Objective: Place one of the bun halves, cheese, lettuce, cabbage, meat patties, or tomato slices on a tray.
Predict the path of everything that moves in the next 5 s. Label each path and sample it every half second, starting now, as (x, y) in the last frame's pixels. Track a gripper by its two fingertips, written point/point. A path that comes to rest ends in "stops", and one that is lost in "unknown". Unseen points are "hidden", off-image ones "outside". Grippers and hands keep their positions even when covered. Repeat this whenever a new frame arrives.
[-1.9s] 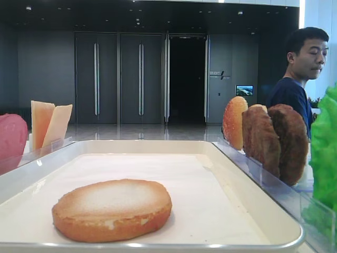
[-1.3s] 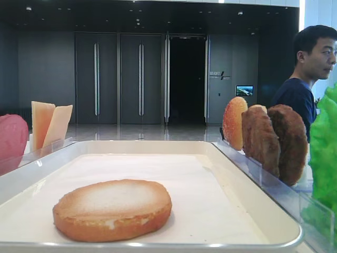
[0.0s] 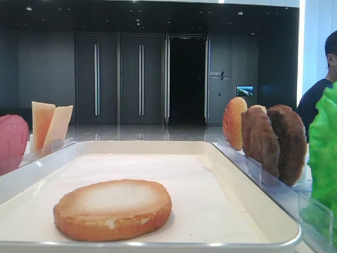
green lettuce leaf: (329, 154) (329, 154) (329, 154) (329, 154) (329, 154) (328, 152) (321, 139) (290, 105) (260, 71) (225, 44) (158, 67)
robot's right gripper: outside outside outside outside (327, 86)/outside (329, 88)/outside outside outside outside outside outside

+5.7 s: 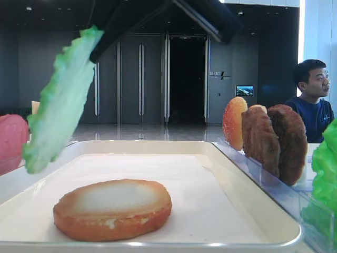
green lettuce leaf: (62, 101) (61, 135) (70, 144) (79, 153) (88, 162) (89, 178) (91, 202) stops
robot's right gripper: (75, 54)/(78, 56) (71, 88)/(74, 90) (82, 88)/(85, 90) (93, 117)/(96, 119) (102, 121)/(105, 123) (100, 120)/(113, 127) (103, 123)/(139, 139) (155, 106)/(201, 116) (188, 64)/(232, 69) (275, 31)/(313, 34) outside

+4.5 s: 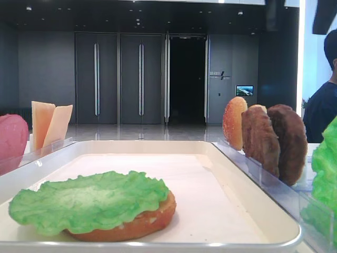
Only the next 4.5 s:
robot's right gripper: (271, 32)/(309, 35) outside outside outside outside outside outside outside stops

